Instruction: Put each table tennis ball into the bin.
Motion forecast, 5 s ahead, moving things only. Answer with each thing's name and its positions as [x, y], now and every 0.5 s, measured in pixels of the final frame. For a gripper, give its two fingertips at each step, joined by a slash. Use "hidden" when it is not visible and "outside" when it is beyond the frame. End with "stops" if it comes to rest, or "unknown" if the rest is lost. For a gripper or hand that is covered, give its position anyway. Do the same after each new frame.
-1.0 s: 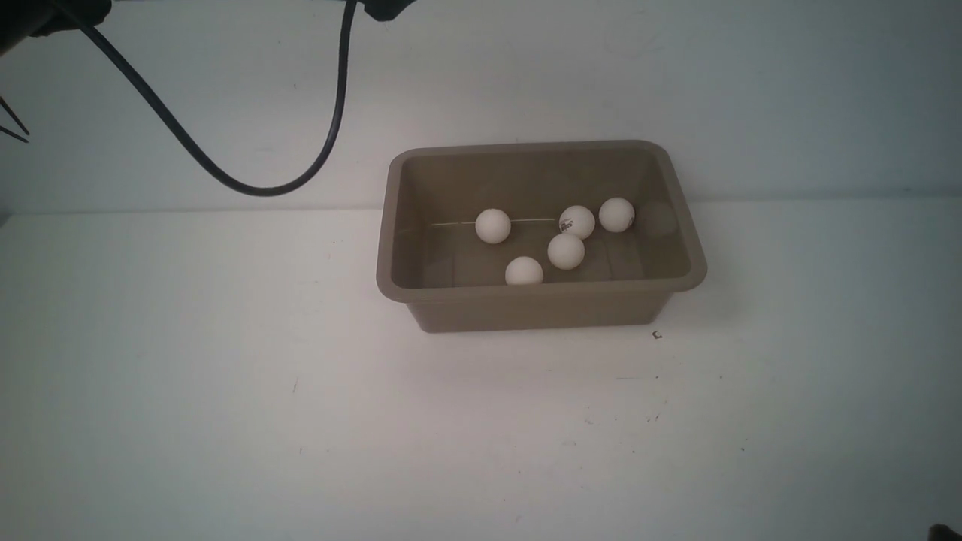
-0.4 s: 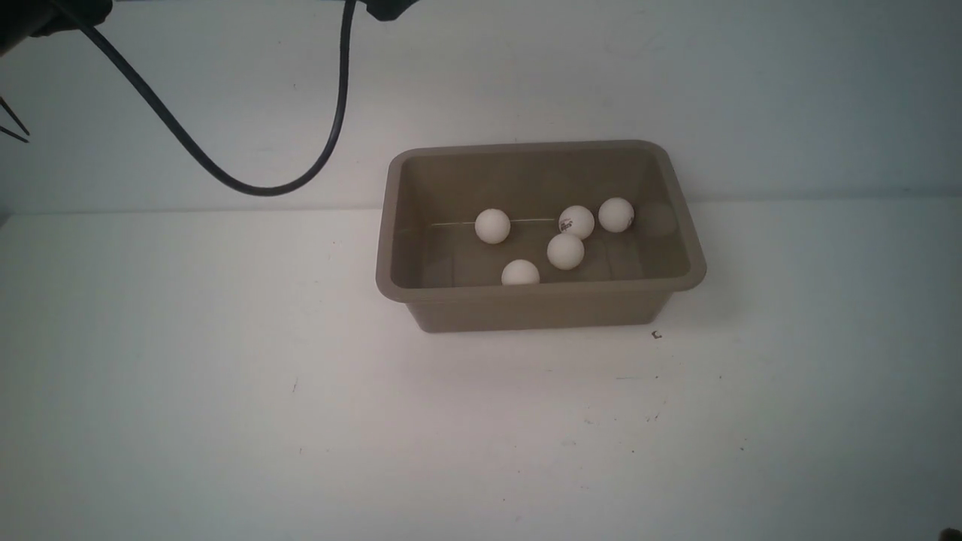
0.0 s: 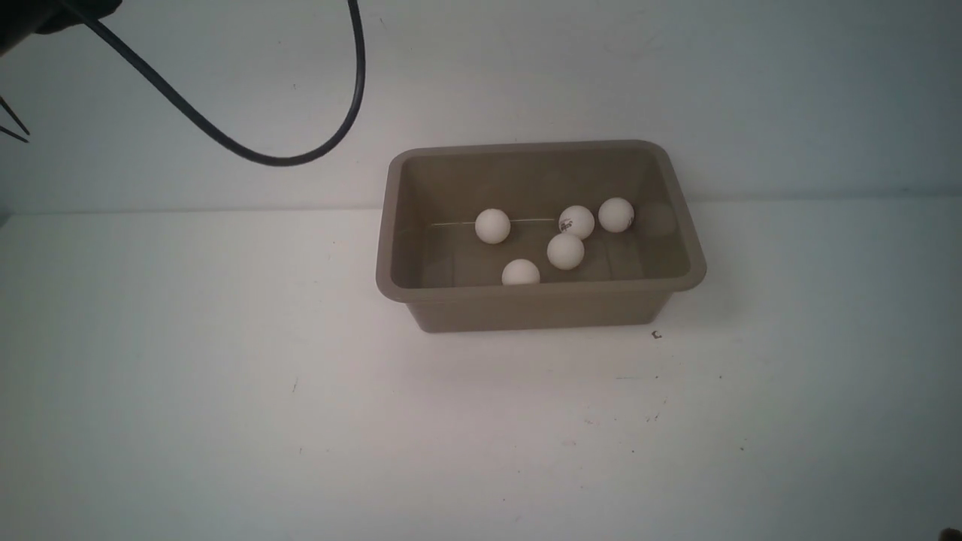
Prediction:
robot's left gripper: outside outside outside outside [47, 488]/[135, 493] [23, 531]/[117, 539] outside stops

